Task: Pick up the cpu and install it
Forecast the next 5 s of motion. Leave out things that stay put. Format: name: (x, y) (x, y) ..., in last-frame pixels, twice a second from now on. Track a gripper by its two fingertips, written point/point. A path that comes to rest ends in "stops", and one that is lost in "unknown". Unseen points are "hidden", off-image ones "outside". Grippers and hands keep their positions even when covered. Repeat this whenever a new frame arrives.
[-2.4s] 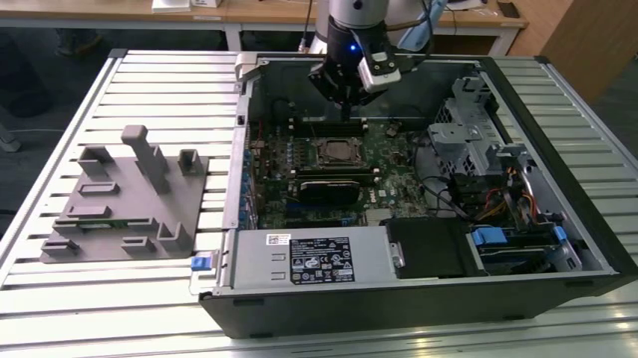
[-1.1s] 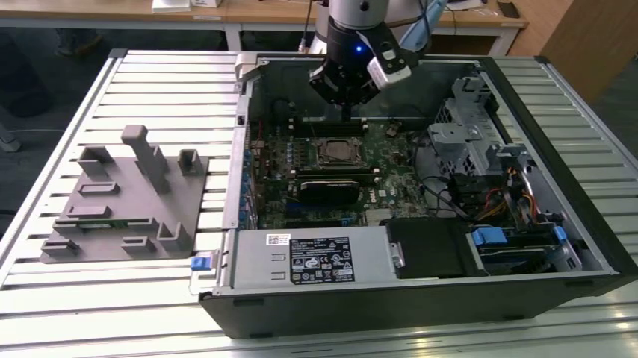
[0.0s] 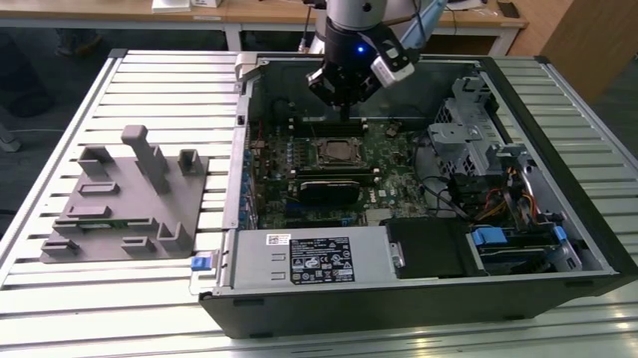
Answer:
gripper: (341, 123)/(341, 123) (338, 124)/(338, 124) (336, 124)/(336, 124) (333, 124)/(332, 125) (331, 125)/(331, 125) (328, 125)/(328, 125) (324, 125)/(323, 125) (317, 126)/(317, 126) (310, 126)/(310, 126) (305, 126)/(305, 126) (302, 126)/(302, 126)

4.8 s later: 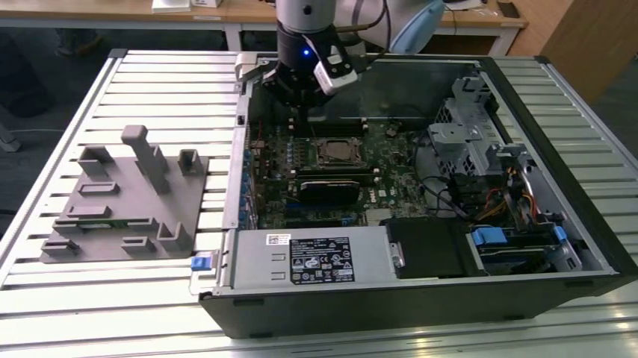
metal CPU socket lever: (312, 128) (312, 128) (312, 128) (312, 128) (312, 128) (312, 128) (314, 128) (317, 127) (320, 127) (327, 129) (334, 131)
gripper: (303, 126)/(303, 126) (302, 126)/(301, 126) (302, 125)/(302, 125) (302, 123)/(301, 123) (301, 122)/(301, 122) (301, 120)/(301, 120) (305, 120)/(304, 120) (311, 120)/(311, 120) (317, 120)/(317, 120) stops

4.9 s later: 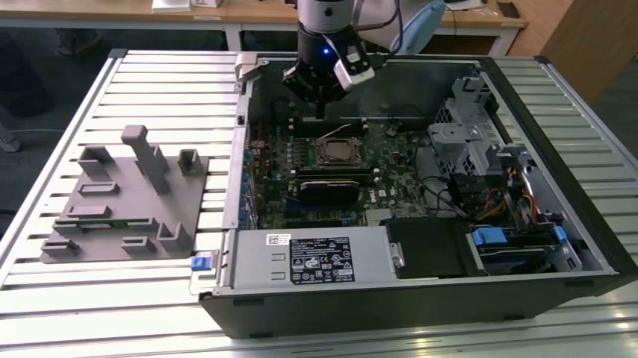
gripper: (319, 120)/(319, 120) (319, 121)/(319, 121) (322, 121)/(321, 121) (325, 122)/(324, 122) (327, 124)/(327, 124) (329, 126)/(329, 126) (331, 127)/(330, 127) (332, 128)/(332, 128) stops

